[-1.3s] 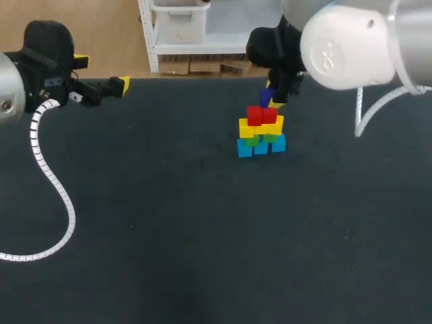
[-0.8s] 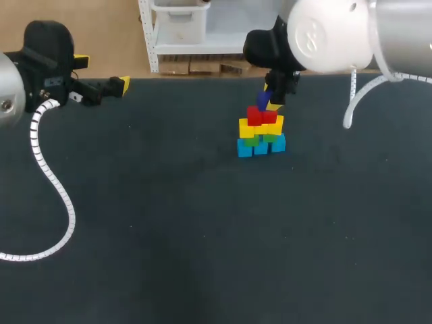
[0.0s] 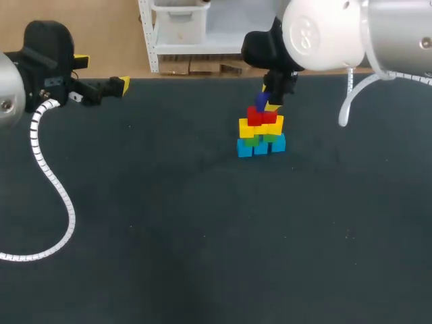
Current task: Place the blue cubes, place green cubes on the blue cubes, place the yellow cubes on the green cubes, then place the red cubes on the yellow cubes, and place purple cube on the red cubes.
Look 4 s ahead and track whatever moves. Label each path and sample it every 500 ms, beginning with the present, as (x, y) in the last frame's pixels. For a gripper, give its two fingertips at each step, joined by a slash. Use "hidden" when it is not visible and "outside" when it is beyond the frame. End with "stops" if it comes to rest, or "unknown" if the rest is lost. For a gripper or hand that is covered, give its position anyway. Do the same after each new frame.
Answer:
robot's right gripper: (269, 109)/(267, 98) (268, 108)/(266, 98) (270, 110)/(266, 97) (269, 109)/(265, 92) (268, 108)/(264, 93) (269, 108)/(265, 91) (274, 110)/(270, 79) (303, 88)/(307, 58) (337, 84)/(349, 55)

